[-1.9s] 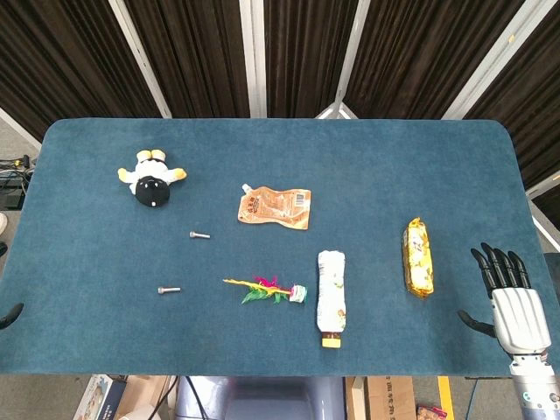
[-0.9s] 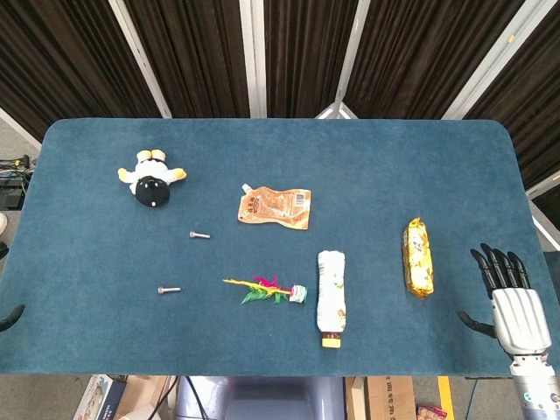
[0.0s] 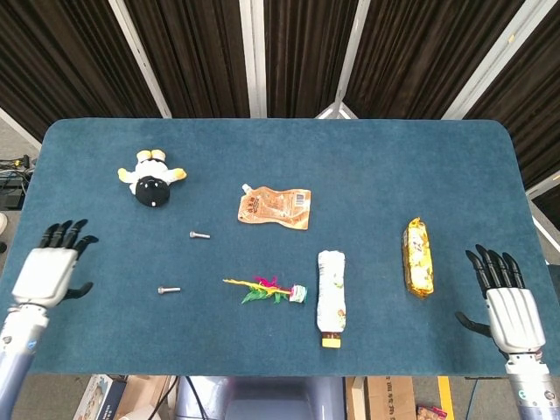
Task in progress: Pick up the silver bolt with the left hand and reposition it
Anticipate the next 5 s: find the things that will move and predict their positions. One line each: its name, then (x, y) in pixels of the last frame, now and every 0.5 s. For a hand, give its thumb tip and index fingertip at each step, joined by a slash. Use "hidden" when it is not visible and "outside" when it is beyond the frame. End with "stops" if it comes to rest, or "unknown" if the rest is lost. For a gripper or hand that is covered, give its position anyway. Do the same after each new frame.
left robot hand: (92, 284)/(98, 240) (140, 298)/(148, 267) (159, 298)/(165, 274) (165, 296)/(170, 277) (170, 295)/(175, 280) (173, 294)/(177, 283) (173, 293)/(176, 285) (172, 293)/(175, 286) (172, 292)/(174, 286) (171, 284)/(172, 279) (166, 283)/(166, 278)

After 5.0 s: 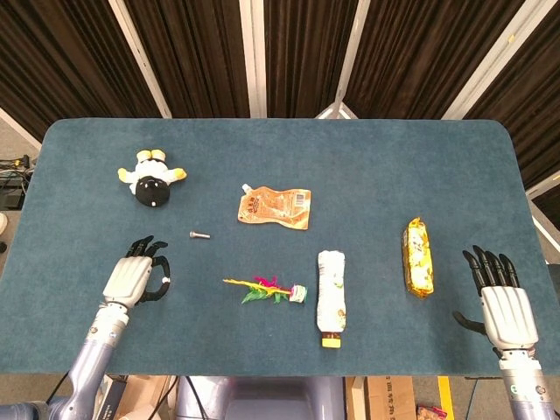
silver bolt: (165, 280) (151, 285) (139, 288) (139, 291) (137, 293) (137, 293) hidden hidden (137, 293) stops
left robot hand: (167, 283)/(167, 277) (153, 288)/(152, 282) (140, 292)/(139, 286) (139, 293)/(140, 287) (136, 295)/(142, 278) (141, 261)/(146, 243) (175, 239)/(180, 222) (197, 229)/(201, 214) (200, 237)/(204, 224) (203, 240)/(207, 230) (204, 240)/(207, 232)

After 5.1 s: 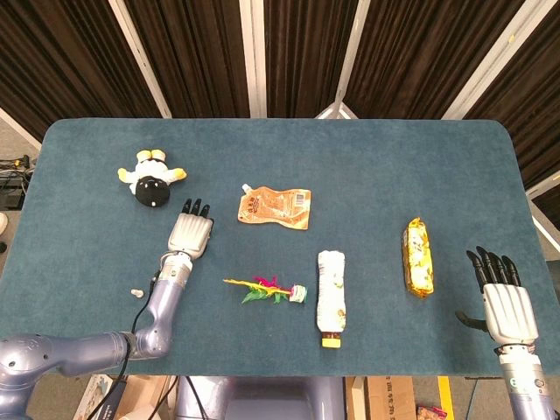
silver bolt: hidden hidden hidden hidden (218, 238) (225, 241) (228, 247) (227, 251) stops
left robot hand: (204, 240)/(207, 232) (203, 239)/(206, 232) (203, 239)/(206, 232) (209, 240)/(211, 234) (220, 241)/(222, 236) (227, 244)/(227, 239) (229, 250)/(229, 244) (227, 253)/(228, 247) (229, 254)/(235, 243) (206, 245)/(213, 222) (126, 242)/(125, 207)
right robot hand: (457, 312)/(467, 251) (455, 312)/(466, 251) (456, 312)/(467, 251) (455, 313)/(466, 252) (454, 313)/(465, 253) (454, 313)/(465, 253) (454, 313)/(466, 252) (454, 313)/(466, 252) (453, 313)/(466, 253) (451, 314)/(461, 254) (448, 315)/(456, 255)

